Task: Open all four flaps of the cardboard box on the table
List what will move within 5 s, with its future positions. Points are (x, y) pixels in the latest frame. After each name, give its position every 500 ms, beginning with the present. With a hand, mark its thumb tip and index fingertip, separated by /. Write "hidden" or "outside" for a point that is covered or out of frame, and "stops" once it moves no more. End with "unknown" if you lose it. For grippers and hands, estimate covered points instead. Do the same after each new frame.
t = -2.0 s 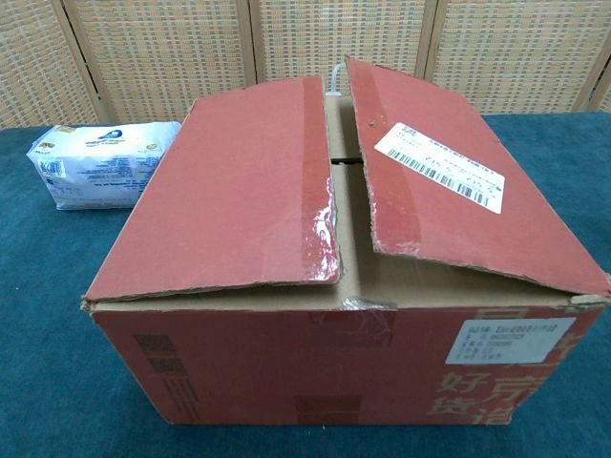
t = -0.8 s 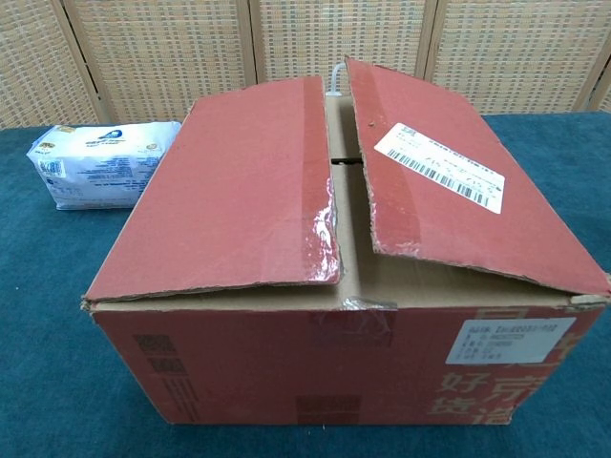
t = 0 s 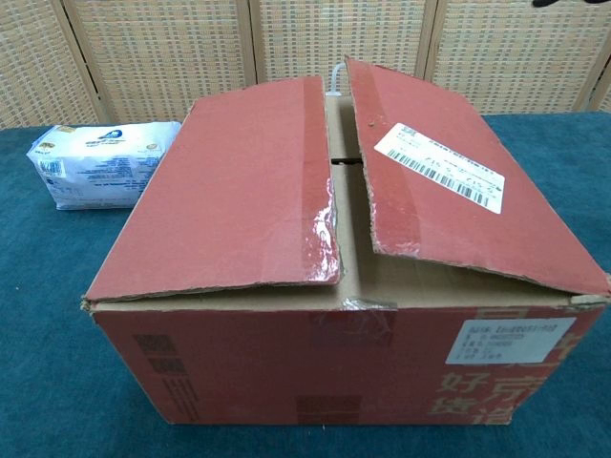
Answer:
right robot hand: outside (489, 18)/(387, 60) (407, 49)/(322, 97) (392, 72)/(318, 120) (406, 60)/(338, 116) (453, 18)/(379, 75) (530, 0)/(456, 7) outside outside outside outside

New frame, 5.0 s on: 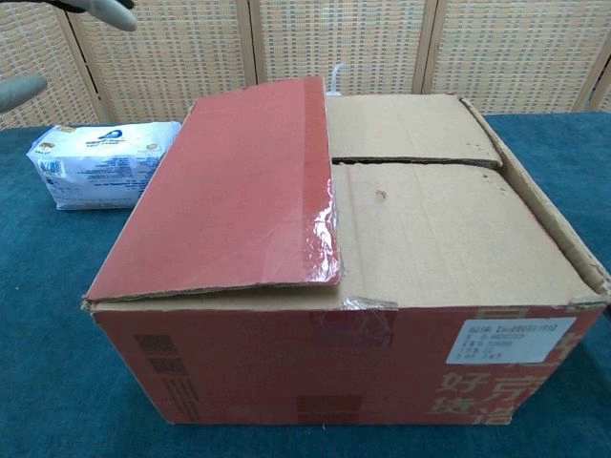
red cardboard box: (341, 255) (341, 255) (341, 255) (341, 255) (341, 254) (337, 252) (331, 256) (322, 247) (325, 253) (330, 260) (330, 260)
left robot hand: (44, 82)/(133, 27) (167, 8)/(276, 69) (302, 53)/(364, 134) (317, 96)/(362, 171) (291, 80)/(337, 157) (249, 44)/(306, 126) (167, 0)/(236, 67) outside outside outside (106, 106)/(160, 0)

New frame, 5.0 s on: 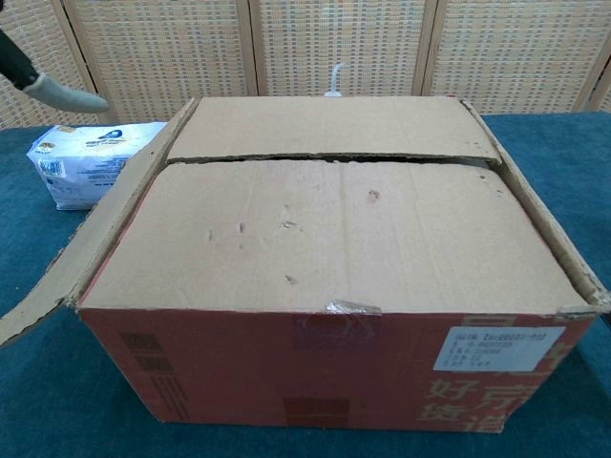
red cardboard box: (330, 260) (330, 260) (330, 260) (330, 259) (330, 246) (330, 242) (330, 242) (330, 256) stops
left robot hand: (106, 106)/(160, 0) (197, 154)/(259, 52) (221, 166)/(269, 72) (225, 133)/(264, 34) (200, 52)/(240, 5) outside (237, 9)/(272, 0) outside (225, 32)/(236, 61) (226, 84)/(234, 108) (234, 134)/(238, 152)

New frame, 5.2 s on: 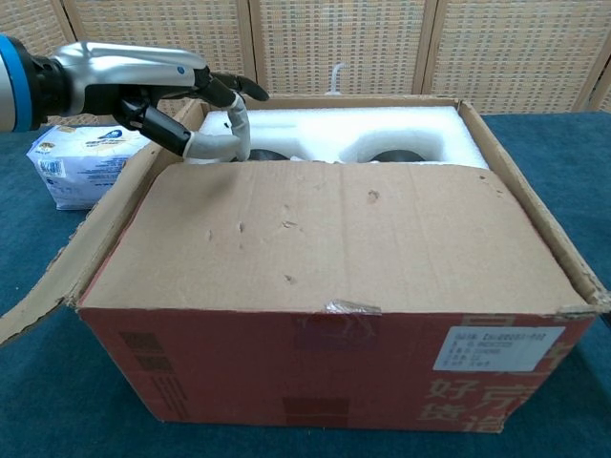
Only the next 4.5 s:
red cardboard box: (330, 260) (330, 260) (330, 260) (330, 253) (330, 241) (327, 241) (330, 262) (330, 271) stops
left robot hand: (239, 144)/(243, 160) (247, 163)/(250, 167) (250, 141)/(253, 146) (227, 65)/(241, 85) (181, 2)/(214, 36) outside (0, 223)/(62, 208) (4, 201)/(90, 188) (18, 125)/(78, 99) outside

